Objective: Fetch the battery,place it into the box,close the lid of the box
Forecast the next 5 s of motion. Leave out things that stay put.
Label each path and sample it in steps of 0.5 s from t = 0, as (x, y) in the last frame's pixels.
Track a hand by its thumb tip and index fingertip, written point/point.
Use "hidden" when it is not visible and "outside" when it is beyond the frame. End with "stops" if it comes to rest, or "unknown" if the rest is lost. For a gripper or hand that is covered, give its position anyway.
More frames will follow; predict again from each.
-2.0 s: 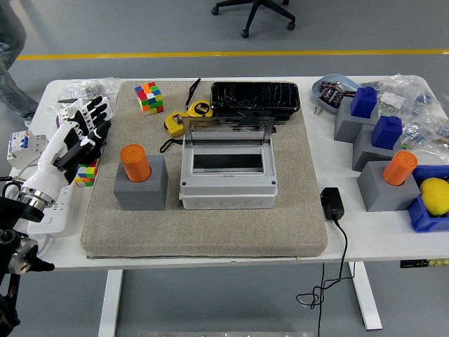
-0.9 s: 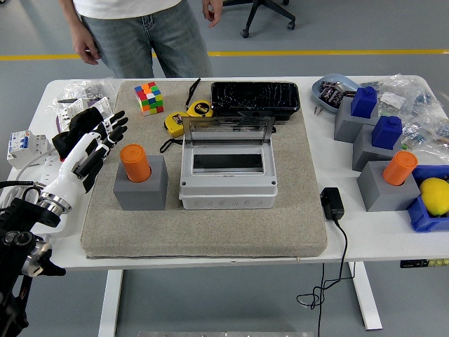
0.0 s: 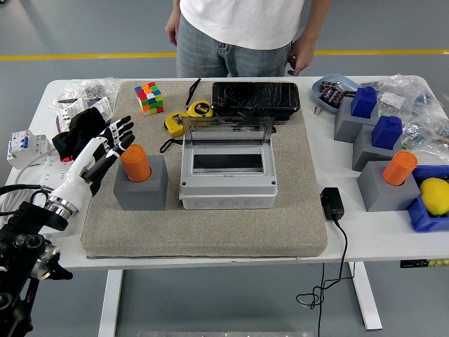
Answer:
orange cylindrical battery: (136, 164) (136, 164) (137, 164) (138, 163) (136, 163) (136, 163) (134, 164) (129, 165) (126, 166) (122, 159) (118, 136)
white and black robot hand: (133, 136)/(130, 117) (140, 133)/(135, 114) (158, 147)/(145, 119) (168, 162)/(147, 119) (166, 162)/(145, 120) (166, 164)/(149, 127) (165, 164)/(150, 145) (162, 162)/(146, 158) (159, 157)/(139, 158) (156, 148)/(135, 149) (158, 132)/(134, 127)
human hand on the left: (177, 41)/(177, 46) (184, 46)/(183, 52) (184, 48)/(183, 54) (183, 50)/(182, 56) (181, 51)/(180, 57) stops
human hand on the right: (292, 67)/(288, 73) (299, 67)/(295, 72) (298, 69)/(295, 74) (298, 69)/(295, 75) (297, 55)/(296, 61) (297, 18)/(299, 25) outside outside outside outside outside

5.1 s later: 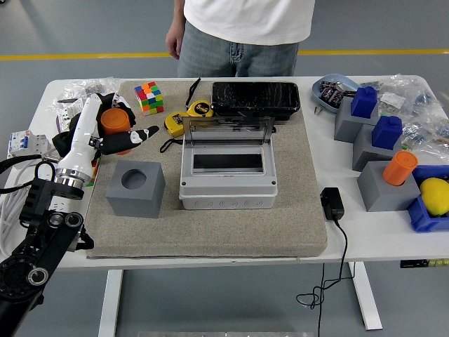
orange cylindrical battery: (117, 131) (182, 121) (232, 136) (248, 156) (240, 157) (231, 154) (224, 154) (218, 158) (233, 160) (244, 162) (244, 162)
white and black robot hand: (159, 128)/(134, 122) (230, 133)/(206, 109) (277, 137)/(254, 119) (292, 161)/(271, 141) (282, 168)/(263, 149) (271, 168)/(254, 149) (263, 171)/(248, 149) (263, 175)/(243, 154) (282, 167)/(274, 140) (300, 138)/(306, 117) (280, 106)/(288, 110)
human hand on the left: (180, 53)/(180, 60) (180, 53)/(180, 60) (180, 47)/(180, 53) (182, 41)/(182, 47) (182, 40)/(182, 46) (182, 41)/(182, 47) (182, 41)/(182, 48) (181, 42)/(181, 48) (180, 42)/(180, 48) (175, 39)/(174, 46) (159, 39)/(159, 44)
human hand on the right: outside outside (232, 48)/(227, 58) (230, 99)/(232, 109) (229, 115)/(234, 125) (229, 114)/(234, 126) (229, 116)/(234, 127) (227, 118)/(234, 129) (226, 119)/(234, 129) (226, 118)/(232, 129) (223, 114)/(229, 129)

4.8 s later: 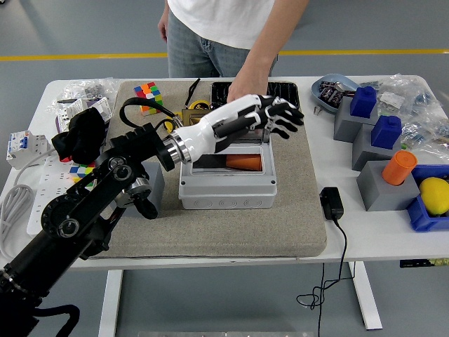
grey box with transparent hinged lid: (228, 161) (228, 161) (228, 161) (228, 161) (228, 161) (228, 161) (228, 166) (233, 173) (236, 176) stops
white and black robot hand: (289, 107)/(303, 117) (266, 104)/(266, 100) (260, 128)/(250, 112) (261, 141)/(245, 116) (258, 127)/(242, 99) (252, 127)/(237, 99) (257, 138)/(236, 117) (269, 158)/(243, 142) (274, 177)/(248, 164) (276, 187)/(251, 173) (267, 164)/(242, 152)
human hand on the left: (168, 36)/(168, 42) (146, 42)/(145, 48) (131, 46)/(129, 51) (128, 48)/(127, 53) (127, 51)/(126, 56) (128, 53)/(127, 58) (130, 54)/(128, 59) (131, 54)/(129, 58) (131, 53)/(130, 58) outside outside
human hand on the right: (226, 117)/(230, 128) (220, 110)/(227, 131) (215, 105)/(224, 132) (214, 105)/(224, 131) (214, 105)/(224, 132) (214, 105)/(224, 132) (214, 104)/(224, 129) (213, 104)/(224, 122) (212, 105)/(222, 122) (210, 109)/(222, 130) (253, 113)/(235, 137)

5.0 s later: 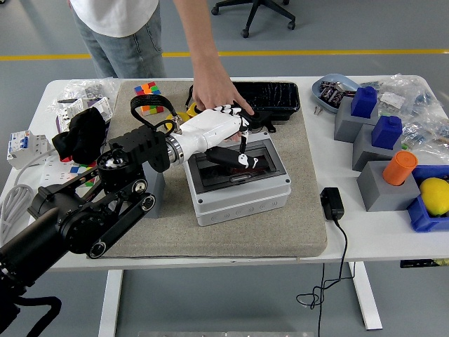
white and black robot hand: (267, 164)/(242, 152) (245, 94)/(233, 74) (101, 61)/(94, 45) outside outside outside (0, 95)/(2, 66) (0, 96)/(3, 66) (0, 101)/(7, 66) (1, 103)/(14, 65) (2, 102)/(17, 65)
human hand on the right: (253, 113)/(235, 137) (58, 44)/(44, 57) outside outside outside outside outside outside outside outside outside

